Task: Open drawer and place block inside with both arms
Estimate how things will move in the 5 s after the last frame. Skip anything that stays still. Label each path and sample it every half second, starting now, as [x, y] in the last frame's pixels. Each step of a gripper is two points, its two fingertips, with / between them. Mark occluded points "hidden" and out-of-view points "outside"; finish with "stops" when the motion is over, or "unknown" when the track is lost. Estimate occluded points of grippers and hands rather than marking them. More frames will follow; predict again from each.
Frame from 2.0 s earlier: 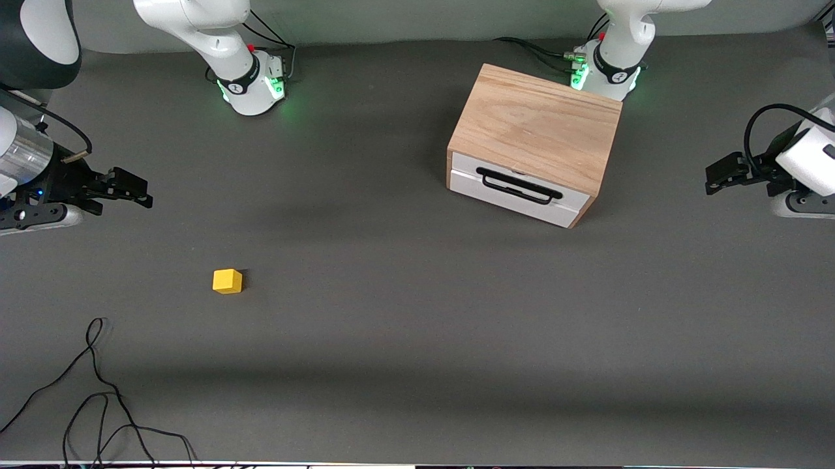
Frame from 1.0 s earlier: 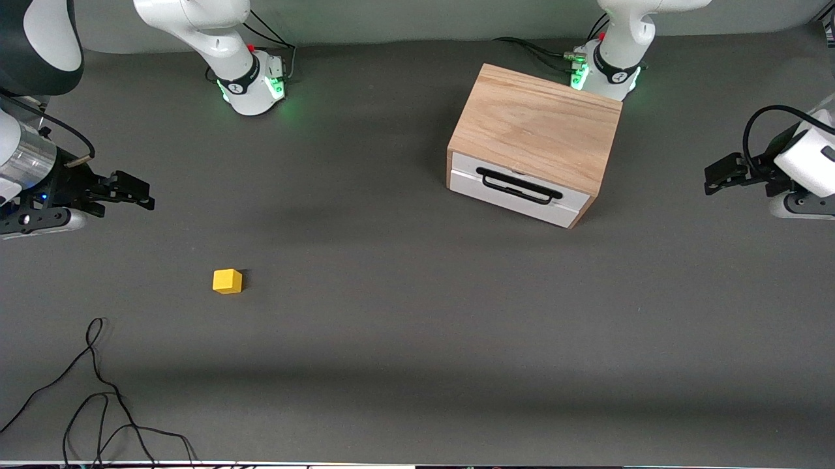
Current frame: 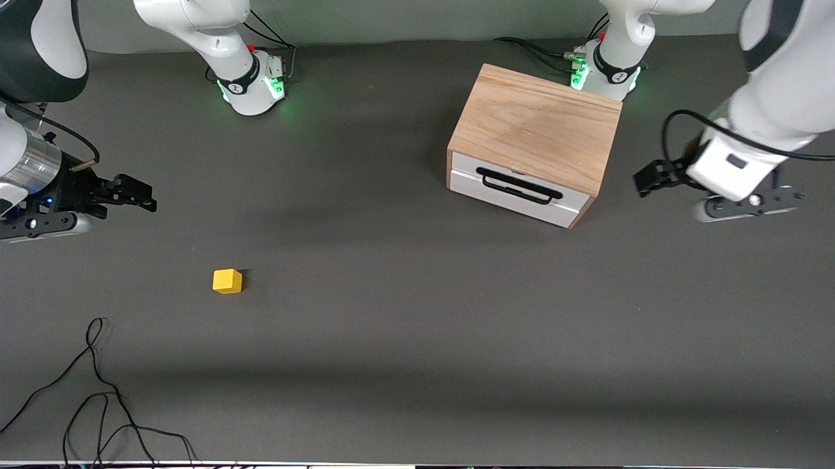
robot's left gripper: [644, 192]/[697, 184] [550, 198]/[590, 172] [499, 197]/[525, 162] [511, 183]/[533, 144] [506, 202]/[524, 163] [504, 214]/[521, 178] [504, 219]/[520, 184] [501, 219]/[516, 185] [500, 222]/[514, 189] [498, 227]/[513, 194] [492, 237]/[507, 204]

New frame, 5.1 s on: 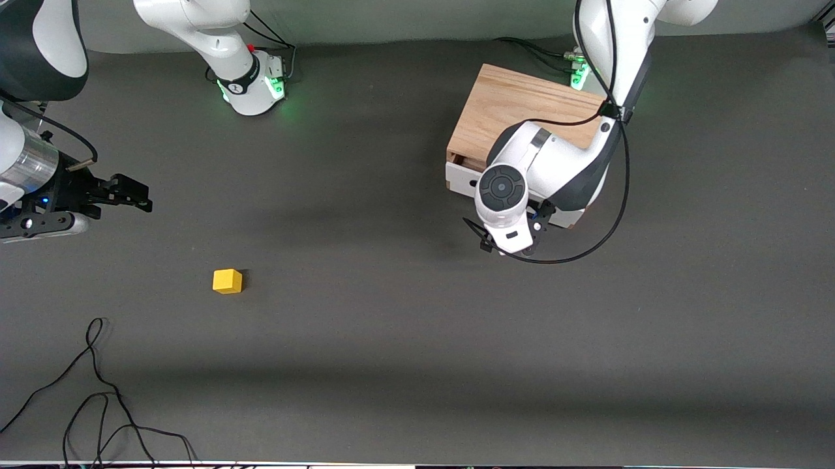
white-fronted wooden drawer: [527, 163] [523, 173] [518, 184] [514, 193] [509, 204] [507, 207] stops
robot's left gripper: [492, 239]/[507, 206] [487, 249]/[503, 216] [481, 262]/[497, 229] [477, 271]/[492, 238] [468, 282]/[483, 249] [464, 287]/[480, 254] [461, 292]/[478, 258] [487, 310]/[508, 275] [587, 267]/[628, 242] [694, 217]/[746, 208] [701, 203]/[755, 199]
robot's right gripper: [102, 214]/[149, 208] [103, 217]/[150, 211] [105, 218]/[151, 212] [105, 219]/[152, 212] [106, 218]/[153, 212] [106, 220]/[152, 214] [105, 224]/[152, 217] [105, 224]/[152, 218] [113, 229]/[160, 222] [119, 231]/[166, 223] [132, 244]/[176, 236]

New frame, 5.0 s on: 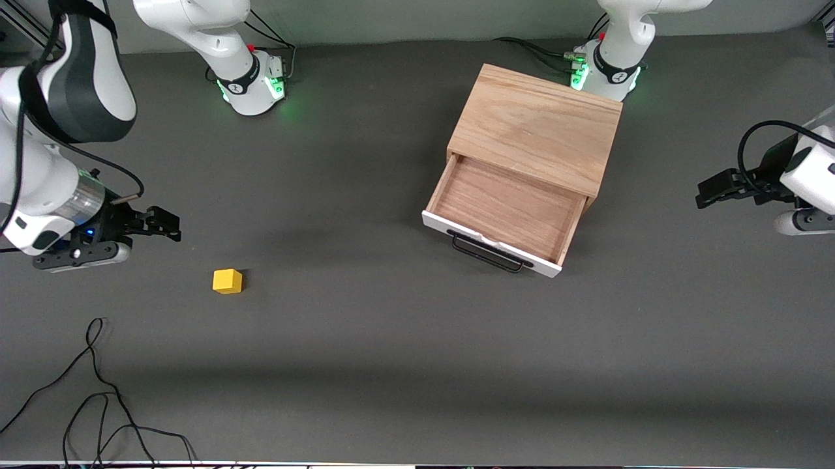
yellow block: [227, 280] [227, 280] [227, 280] [227, 280] [226, 281] [225, 283] [210, 276] [198, 264] [263, 242] [348, 217] [426, 198]
robot's right gripper: [133, 245]/[178, 237] [161, 254]/[201, 247] [184, 266]/[221, 261] [197, 278]/[230, 274] [203, 279]/[235, 275] [213, 281]/[233, 279] [198, 278]/[219, 275] [182, 263]/[204, 260] [239, 245]/[264, 247] [326, 223]/[350, 229] [423, 181]/[449, 185]

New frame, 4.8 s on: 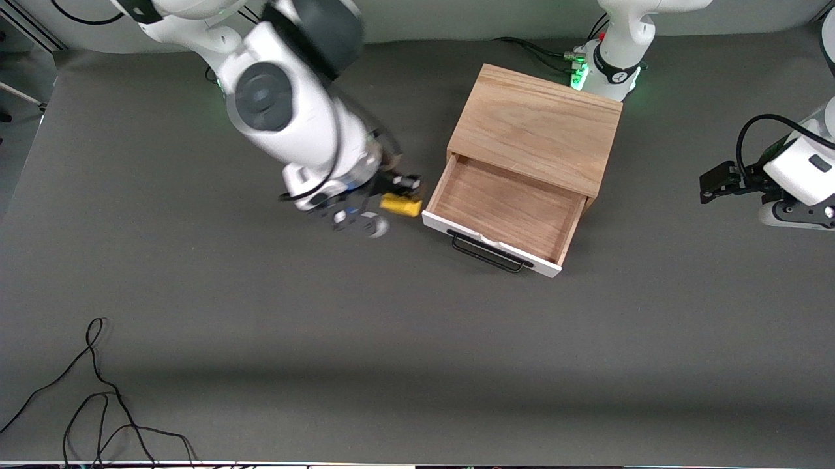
yellow block: [402, 202] [469, 191] [485, 193] [489, 205] stops
robot's right gripper: [391, 191]/[417, 196] [453, 183]/[478, 185] [476, 193]/[499, 195] [476, 199]/[498, 201] [475, 196]/[506, 199] [473, 194]/[512, 198] [409, 209]/[453, 218] [270, 223]/[315, 231] [160, 217]/[205, 222] [101, 214]/[148, 213] [104, 216]/[152, 214]

